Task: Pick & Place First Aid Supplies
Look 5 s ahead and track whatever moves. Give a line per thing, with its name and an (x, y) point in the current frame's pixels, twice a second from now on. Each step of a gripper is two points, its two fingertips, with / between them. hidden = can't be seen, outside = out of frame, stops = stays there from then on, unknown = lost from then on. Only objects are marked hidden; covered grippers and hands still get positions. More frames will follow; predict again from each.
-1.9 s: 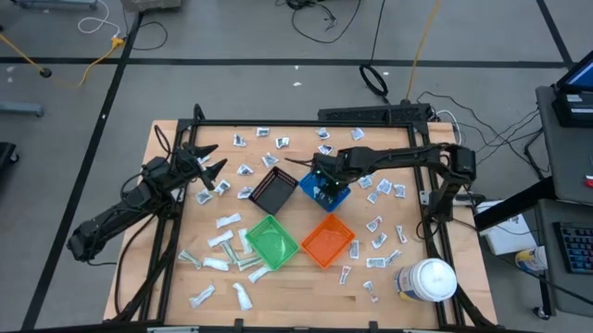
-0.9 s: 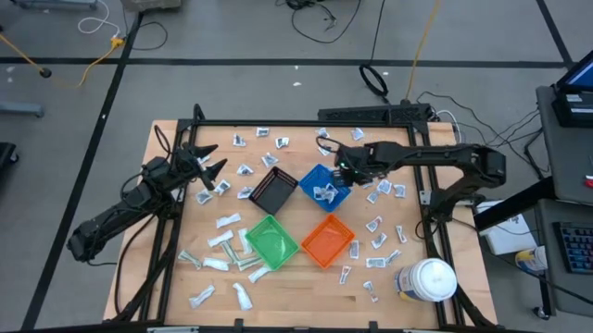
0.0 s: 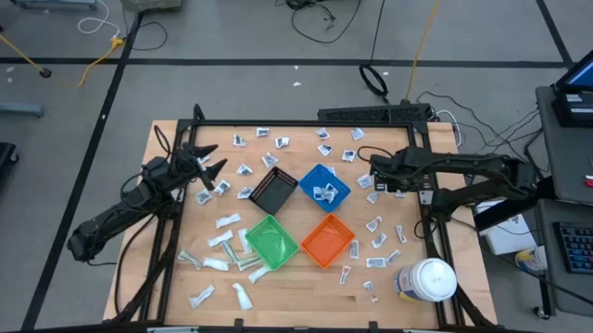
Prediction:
small white sachet: (399, 191) (399, 191) hidden hidden hidden hidden hidden hidden (323, 192) hidden hidden
robot's right gripper: (397, 186)/(405, 186) (395, 190)/(403, 190) (394, 189)/(396, 189) (396, 186)/(396, 186) (395, 173)/(395, 173) (384, 168)/(384, 168) (351, 166)/(351, 166) (327, 175)/(328, 175) (325, 180)/(325, 180) (323, 188)/(324, 188) (320, 193)/(326, 188)

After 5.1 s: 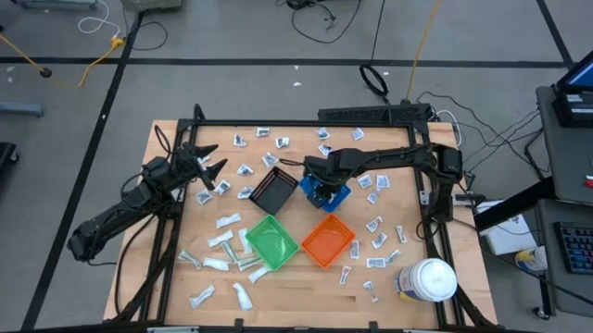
small white sachet: (383, 182) (383, 182) (383, 182) (383, 182) (383, 182) (383, 182) hidden hidden hidden hidden (326, 193)
robot's right gripper: (320, 194)/(326, 188) (323, 185)/(328, 181) (338, 181)/(344, 178) (371, 174)/(377, 172) (379, 178)/(385, 177) (376, 180)/(382, 179) (379, 175)/(379, 175) (361, 162)/(361, 162) (335, 160)/(335, 160) (324, 178)/(324, 178) (323, 185)/(323, 185)

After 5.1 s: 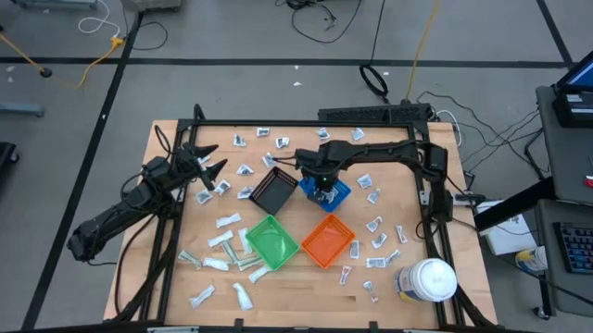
small white sachet: (365, 181) (365, 181) (365, 181) (365, 181) (365, 181) hidden hidden hidden hidden (326, 191) (326, 191)
robot's right gripper: (322, 185)/(323, 185) (320, 187)/(324, 181) (326, 175)/(331, 171) (348, 173)/(353, 171) (357, 178)/(362, 176) (359, 183)/(364, 180) (358, 181)/(358, 181) (358, 170)/(358, 170) (346, 166)/(346, 166) (326, 173)/(326, 173) (325, 186)/(325, 186)

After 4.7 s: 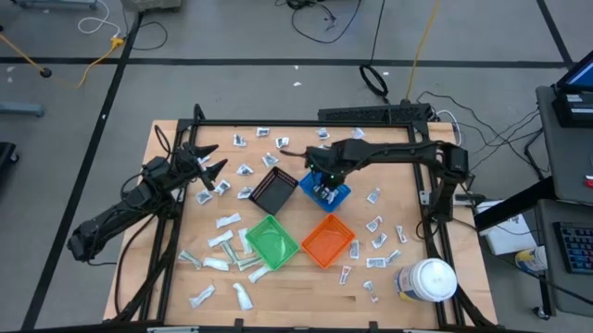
robot's right gripper: (327, 182)/(327, 182) (324, 187)/(326, 184) (325, 181)/(330, 173) (341, 156)/(346, 148) (345, 145)/(353, 140) (341, 153)/(351, 150) (343, 154)/(347, 153) (345, 149)/(345, 149) (350, 149)/(350, 149) (331, 170)/(331, 170) (323, 185)/(323, 185)

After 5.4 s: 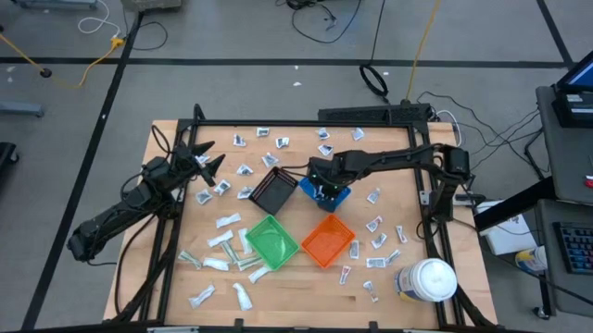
robot's right gripper: (324, 190)/(324, 190) (323, 193)/(325, 187) (325, 181)/(327, 172) (335, 142)/(341, 135) (357, 109)/(366, 106) (347, 125)/(355, 121) (347, 137)/(354, 134) (349, 129)/(350, 129) (356, 124)/(356, 124) (333, 153)/(333, 153) (320, 179)/(320, 179)

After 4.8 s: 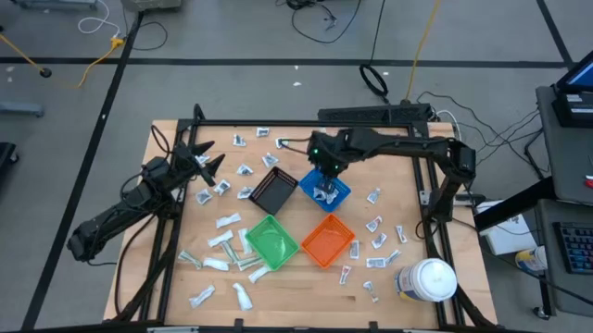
robot's right gripper: (323, 169)/(323, 169) (322, 188)/(323, 187) (320, 188)/(321, 176) (319, 172)/(319, 159) (321, 136)/(327, 125) (318, 141)/(325, 132) (322, 148)/(327, 141) (325, 140)/(325, 140) (338, 130)/(338, 129) (330, 161)/(330, 161) (323, 183)/(323, 183)

